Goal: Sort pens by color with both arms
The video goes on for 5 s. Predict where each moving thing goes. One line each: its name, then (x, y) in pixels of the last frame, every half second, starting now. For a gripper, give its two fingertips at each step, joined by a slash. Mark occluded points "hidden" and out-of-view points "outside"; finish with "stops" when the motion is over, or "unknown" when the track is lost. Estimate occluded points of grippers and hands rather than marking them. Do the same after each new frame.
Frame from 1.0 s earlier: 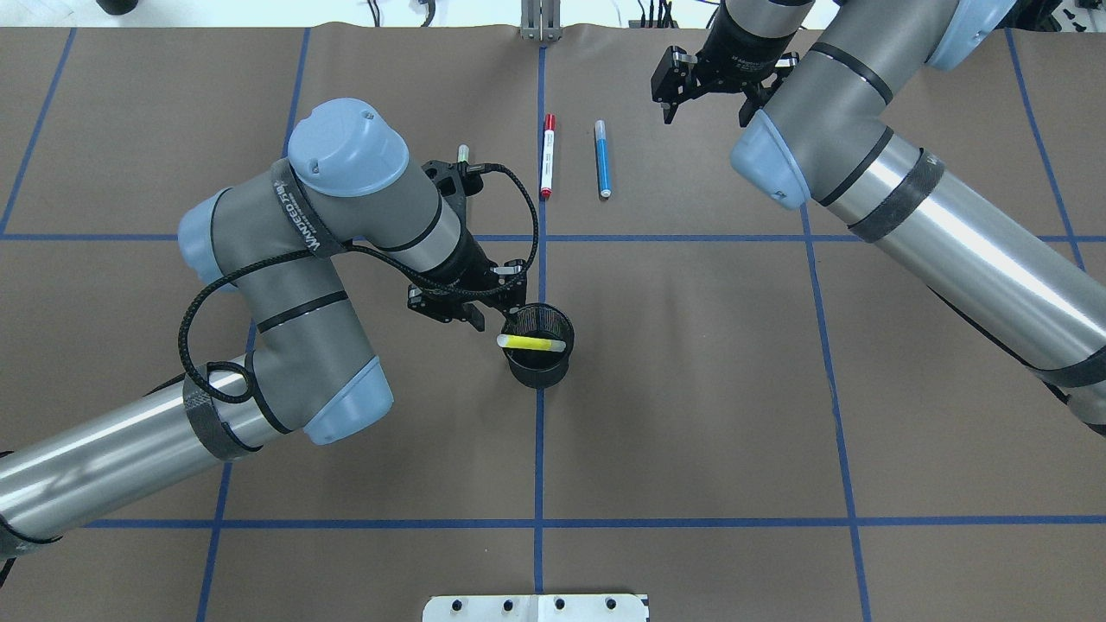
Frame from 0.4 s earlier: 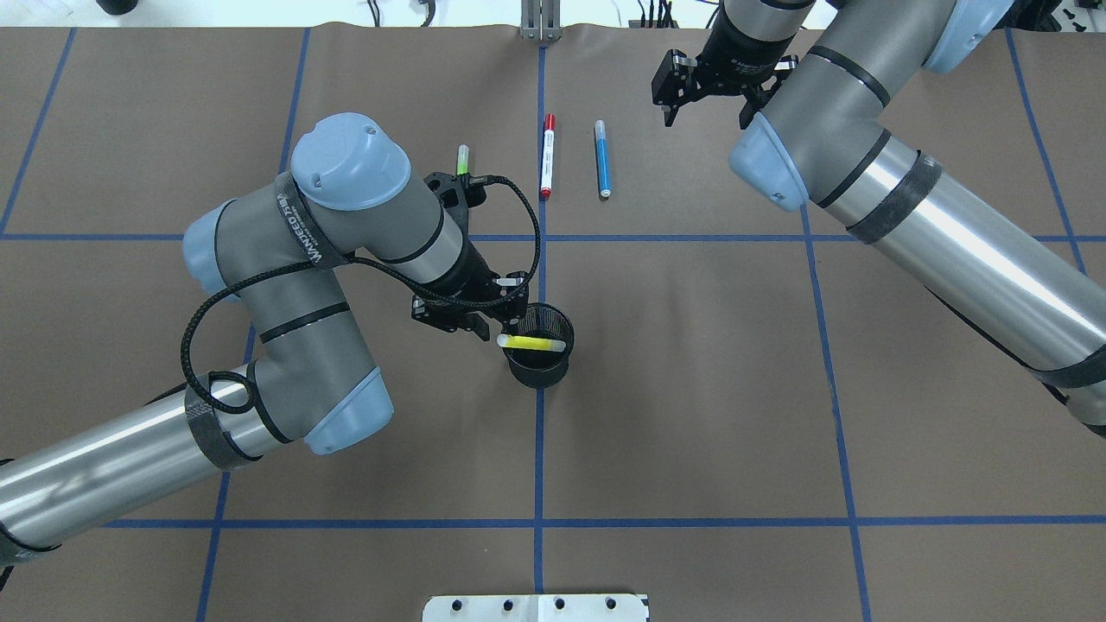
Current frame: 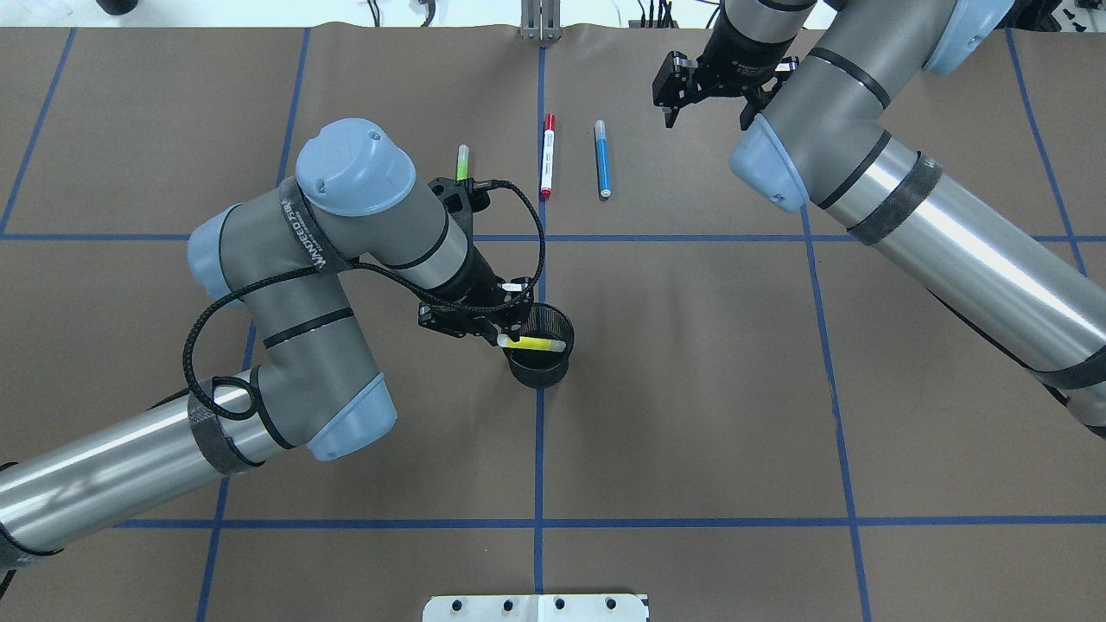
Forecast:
yellow marker: (532, 342) (534, 343) (527, 313) (512, 258) (458, 184) (405, 114) hidden hidden (414, 143) (423, 154) (423, 154)
black mesh pen cup: (537, 346) (539, 346) (548, 331) (563, 305) (570, 306) stops
robot's left gripper: (497, 337)/(517, 333) (502, 337)/(516, 335) (509, 330)/(522, 327) (485, 263)/(499, 259) (422, 175)/(434, 169) (374, 118)/(385, 109) (371, 108)/(380, 99) (381, 124)/(388, 115) (395, 142)/(407, 131) (389, 164)/(428, 138) (371, 181)/(430, 162)

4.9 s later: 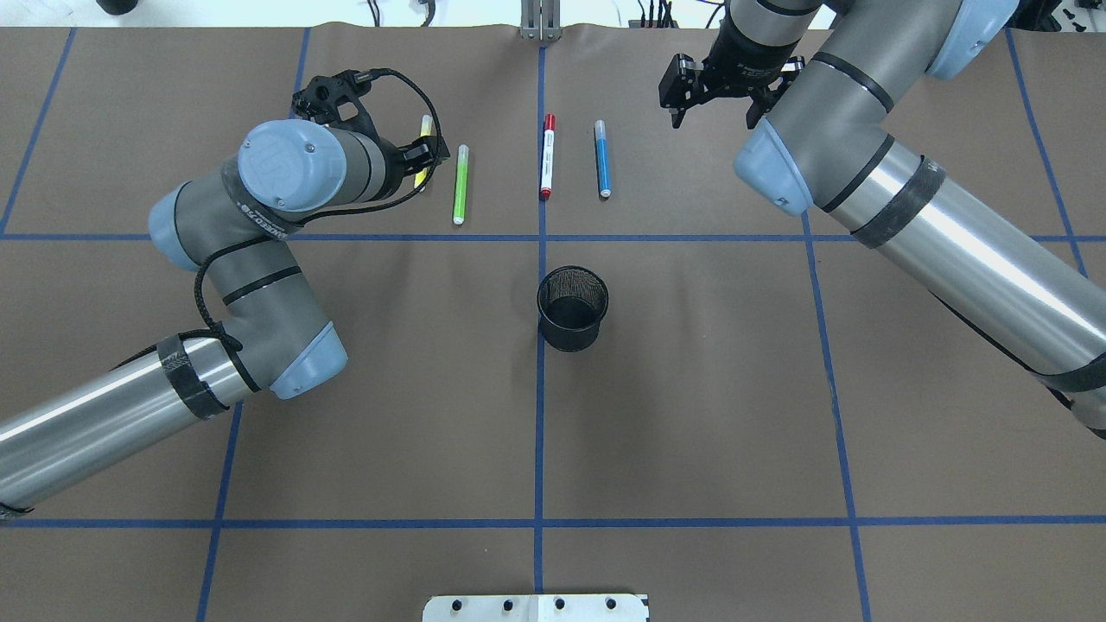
robot's left gripper: (379, 179)/(435, 156) (309, 171)/(378, 171) (140, 127)/(214, 150) outside/(2, 128) outside outside outside outside outside stops
robot's right gripper: (677, 124)/(745, 125) (717, 135)/(784, 133) (825, 156)/(892, 147) (1021, 174)/(1087, 156) outside outside outside outside stops

